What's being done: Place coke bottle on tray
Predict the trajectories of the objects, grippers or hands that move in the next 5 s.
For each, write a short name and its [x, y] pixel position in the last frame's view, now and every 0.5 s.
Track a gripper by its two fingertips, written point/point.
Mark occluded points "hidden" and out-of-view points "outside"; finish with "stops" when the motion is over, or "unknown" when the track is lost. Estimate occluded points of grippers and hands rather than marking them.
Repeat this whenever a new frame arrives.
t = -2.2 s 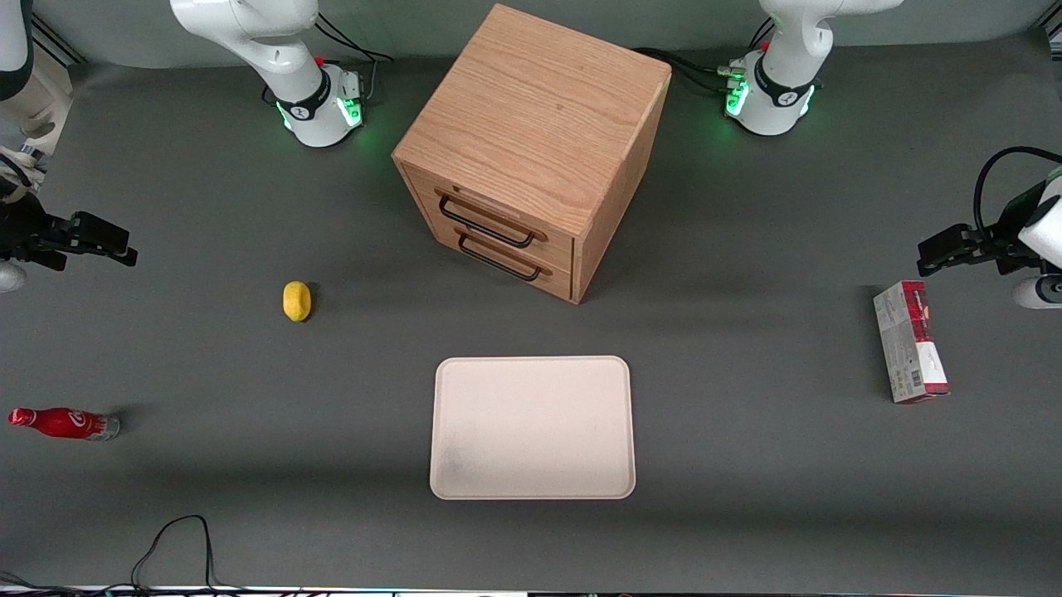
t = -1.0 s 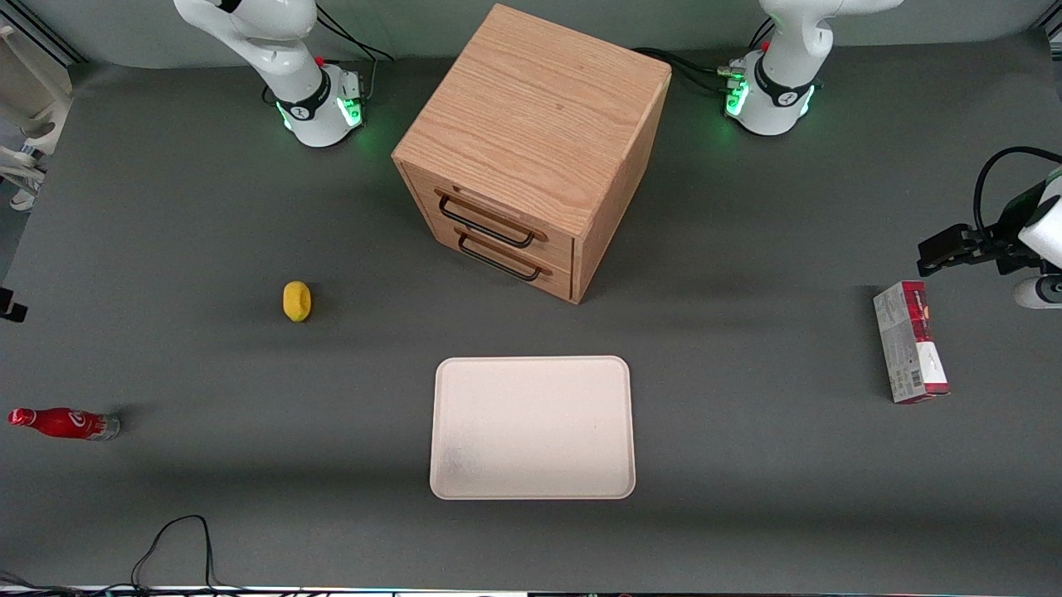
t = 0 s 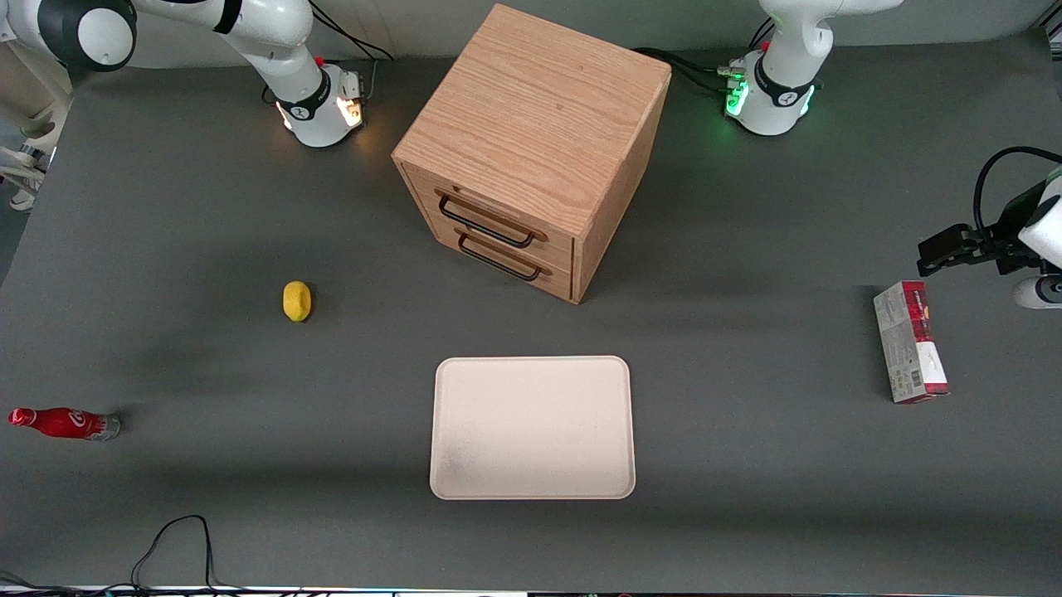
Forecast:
red coke bottle: [68, 425] [68, 425] [68, 425] [68, 425] [68, 425] [66, 425] [33, 401] [3, 380] hidden [170, 347] [285, 367]
left gripper: outside [7, 390]/[0, 416] [31, 403]/[6, 425] [51, 408]/[22, 428] [47, 409]/[24, 426] [42, 412]/[30, 425] outside outside outside [150, 325]/[134, 336] [282, 350]/[260, 360]

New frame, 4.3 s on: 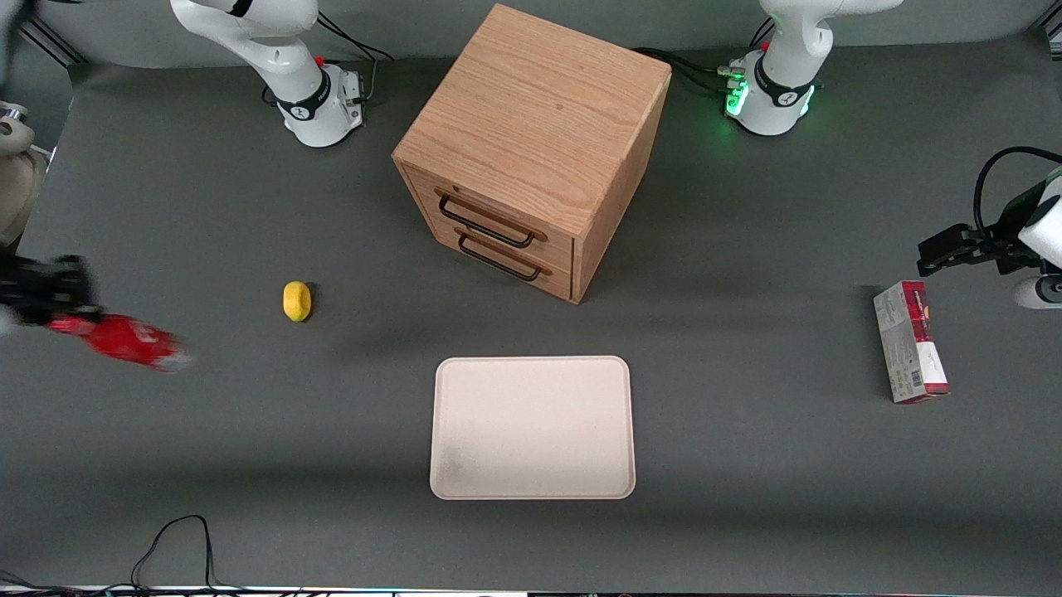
red coke bottle: [126, 340] [241, 359] [356, 379] [445, 417] [454, 440] stops
left gripper: [100, 315]/[86, 327] [232, 340]/[212, 351] [363, 365]/[337, 376] [455, 408]/[432, 417] [461, 432]/[444, 442] [463, 434]/[446, 444] [465, 419]/[431, 437] [448, 374]/[402, 393] [377, 284]/[330, 293] [252, 262]/[202, 264] [154, 249]/[147, 256]

